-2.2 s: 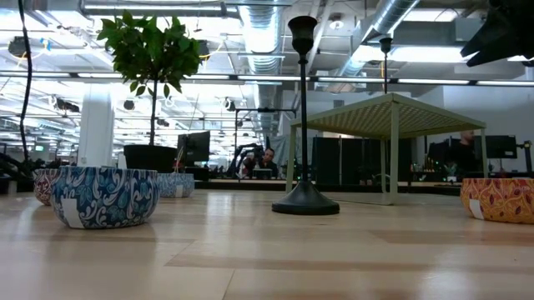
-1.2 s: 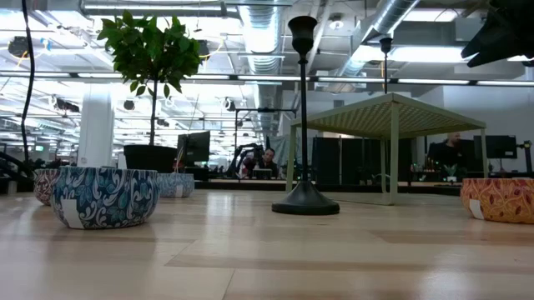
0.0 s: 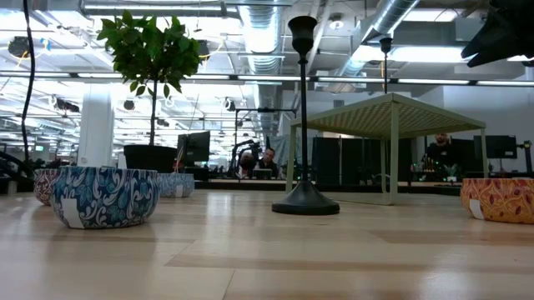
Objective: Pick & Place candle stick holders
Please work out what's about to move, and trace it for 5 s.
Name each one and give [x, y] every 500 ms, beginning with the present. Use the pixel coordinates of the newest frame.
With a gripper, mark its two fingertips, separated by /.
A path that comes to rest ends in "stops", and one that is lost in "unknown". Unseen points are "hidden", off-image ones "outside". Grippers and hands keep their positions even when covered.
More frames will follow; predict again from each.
black candlestick holder: hidden hidden hidden hidden hidden hidden [12, 104] [175, 23] hidden [409, 1] hidden
right gripper: [461, 56]/[467, 66] [461, 56]/[467, 66] [461, 56]/[467, 66] [461, 56]/[467, 66] [461, 56]/[467, 66] [461, 56]/[467, 66] [459, 49]/[464, 63] [451, 14]/[449, 35] [434, 0]/[420, 22] outside outside

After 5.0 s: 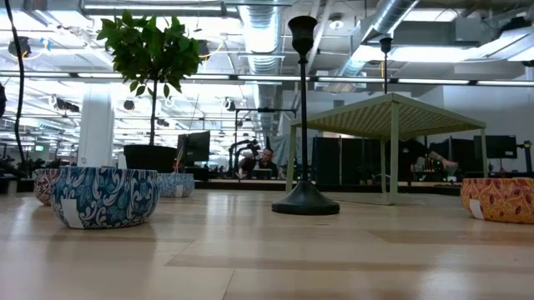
black candlestick holder: hidden [386, 3] [369, 7] [352, 11] [340, 15] [336, 17] [337, 16] [342, 13] [347, 10] [367, 5] [405, 1]
right gripper: outside outside [367, 3]/[362, 4] [363, 12]/[351, 3] [356, 16]/[340, 2] [343, 21]/[324, 6] [333, 27]/[310, 10] [338, 24]/[319, 8] [343, 21]/[327, 6] outside outside

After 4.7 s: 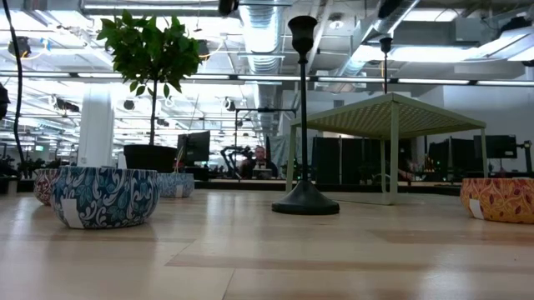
black candlestick holder: [384, 2] [420, 0] [437, 10] [436, 47] [443, 50] [446, 55] [445, 61] [443, 62] [439, 71] [442, 73] [443, 75]
right gripper: outside outside outside [425, 31]/[431, 32] [434, 36]/[440, 37] [436, 43]/[442, 43] [433, 49]/[440, 50] [432, 49]/[438, 50] [429, 60]/[436, 61] [431, 63]/[438, 64] [432, 66]/[438, 67]

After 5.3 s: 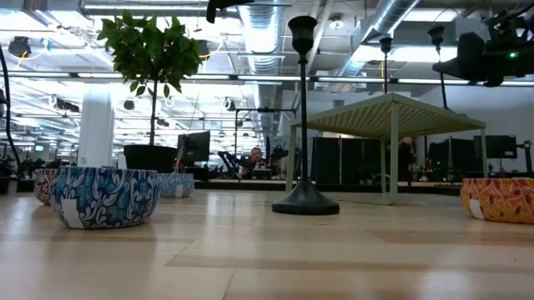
right gripper: [431, 67]/[438, 68] [432, 62]/[439, 63] [430, 67]/[436, 67] [430, 67]/[436, 67] [430, 66]/[436, 67] [430, 68]/[436, 69] [429, 65]/[438, 72] [440, 35]/[453, 44] outside outside outside

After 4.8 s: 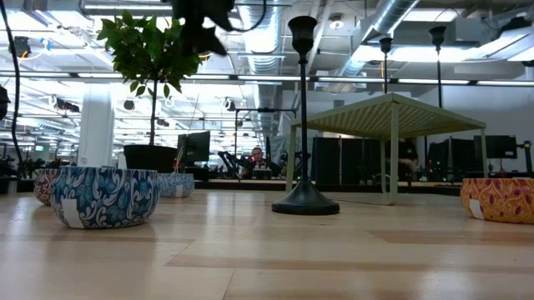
black candlestick holder: [305, 121] [305, 121] [305, 121] [305, 121] [304, 118] [297, 79] [290, 40] [311, 43] [338, 62] [346, 70] [354, 76]
left gripper: [231, 30]/[226, 54] [238, 64]/[233, 94] [258, 103]/[254, 131] [291, 106]/[290, 137] [314, 111]/[310, 140] [303, 70]/[300, 89] [293, 29]/[290, 38] [314, 36]/[310, 40] [343, 61]/[339, 63] [351, 71]/[347, 72] [359, 80]/[354, 80]

